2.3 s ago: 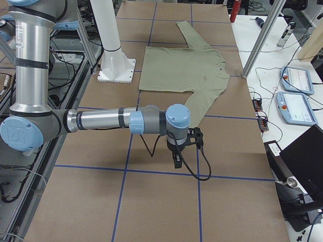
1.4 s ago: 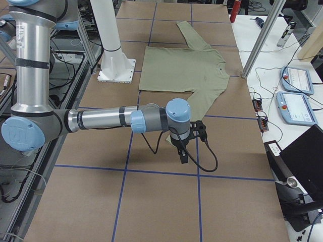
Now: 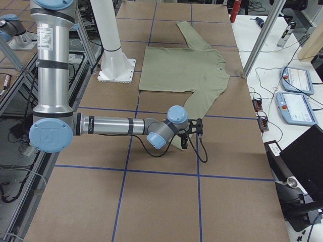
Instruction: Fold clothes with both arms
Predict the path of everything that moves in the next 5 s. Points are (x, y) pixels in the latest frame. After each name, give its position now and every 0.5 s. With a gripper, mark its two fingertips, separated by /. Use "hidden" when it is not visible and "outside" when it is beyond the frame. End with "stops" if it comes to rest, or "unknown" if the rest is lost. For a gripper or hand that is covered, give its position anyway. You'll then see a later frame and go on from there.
robot's right gripper: (186, 131)/(186, 145) (186, 134)/(187, 147) (185, 138)/(185, 150) (184, 140)/(184, 152) (184, 141)/(184, 151) (184, 145)/(184, 145) (186, 134)/(186, 135) (192, 101)/(191, 102) (198, 70)/(198, 70) (204, 48)/(204, 49) (200, 45)/(200, 46)

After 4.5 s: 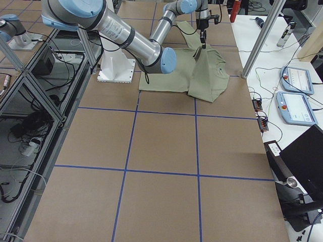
robot's left gripper: outside outside outside outside outside outside/(188, 4) (184, 11)/(182, 14) (184, 17)/(183, 20) (186, 19)/(185, 22) stops
robot's right gripper: (204, 49)/(204, 49) (200, 45)/(200, 46) (200, 44)/(200, 45) (201, 40)/(201, 43) (206, 38)/(206, 44) (219, 54)/(220, 61) (226, 71)/(229, 81) (225, 76)/(229, 86) stops

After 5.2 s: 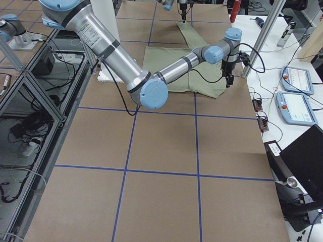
robot's left gripper: (185, 21)/(184, 24) (185, 22)/(184, 24) (185, 23)/(185, 23) (189, 20)/(189, 20) (196, 19)/(196, 19) (202, 34)/(202, 34) (200, 61)/(200, 61) (192, 76)/(192, 76) (191, 73)/(194, 78) (188, 61)/(189, 66) (177, 46)/(176, 50)
robot's right gripper: (224, 77)/(227, 87) (224, 77)/(228, 87) (224, 76)/(228, 86) (224, 76)/(228, 86) (224, 77)/(227, 87) (223, 78)/(227, 88) (223, 79)/(227, 89) (223, 79)/(227, 89) (222, 80)/(225, 89) (205, 78)/(206, 88) (174, 72)/(171, 82)

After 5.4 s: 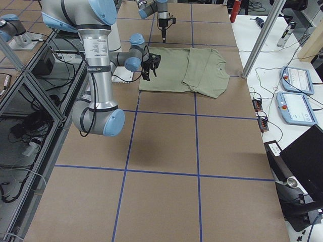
robot's left gripper: (165, 42)/(165, 44) (153, 44)/(153, 47) (149, 46)/(150, 49) (146, 47)/(147, 49) (145, 48)/(146, 50) (146, 49)/(146, 50) (147, 49)/(147, 50) (146, 48)/(146, 48) stops
robot's right gripper: (153, 70)/(150, 80) (147, 75)/(143, 85) (147, 75)/(143, 86) (147, 75)/(143, 86) (147, 75)/(143, 86) (147, 75)/(143, 85) (147, 75)/(143, 85) (146, 79)/(140, 89) (142, 83)/(135, 91) (142, 81)/(135, 88) (143, 82)/(137, 89)

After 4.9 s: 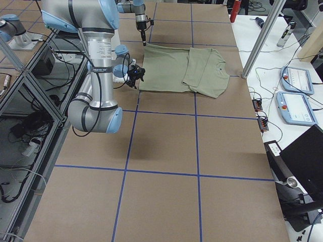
olive green long-sleeve shirt: (184, 71) (184, 71) (184, 71) (183, 70) (180, 68) (177, 67) (176, 66) (180, 68) (183, 70) (185, 73) (187, 73)
robot's left gripper: (145, 47)/(145, 47) (145, 47)/(145, 47) (145, 47)/(145, 47) (145, 47)/(145, 47) (144, 45)/(144, 45) (139, 26)/(139, 26) (146, 26)/(146, 26) (165, 29)/(165, 29) (183, 31)/(183, 31) (195, 40)/(195, 40) (201, 47)/(201, 48)
robot's right gripper: (143, 82)/(136, 89) (144, 84)/(137, 91) (144, 85)/(139, 90) (144, 86)/(141, 89) (142, 86)/(142, 86) (135, 66)/(135, 66) (144, 60)/(144, 60) (167, 63)/(167, 64) (182, 67)/(182, 67) (197, 75)/(197, 76) (207, 83)/(207, 83)

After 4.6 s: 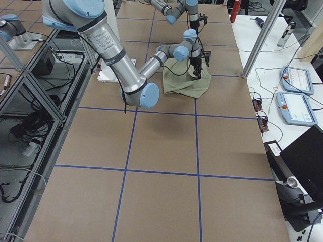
olive green long-sleeve shirt: (186, 73) (187, 73) (187, 72) (187, 72) (187, 72) (187, 72) (187, 72) (186, 71) (186, 70) (190, 66) (197, 61)
robot's left gripper: (197, 43)/(197, 43) (201, 48)/(201, 48) (201, 48)/(201, 48) (200, 46)/(200, 49) (190, 40)/(188, 44) (174, 45)/(172, 48) (172, 48)/(171, 51) (172, 51)/(172, 51) (173, 48)/(173, 48) (192, 38)/(192, 39) (211, 39)/(211, 39)
robot's right gripper: (200, 78)/(200, 78) (208, 84)/(208, 84) (209, 88)/(209, 88) (211, 86)/(209, 91) (213, 83)/(212, 91) stops

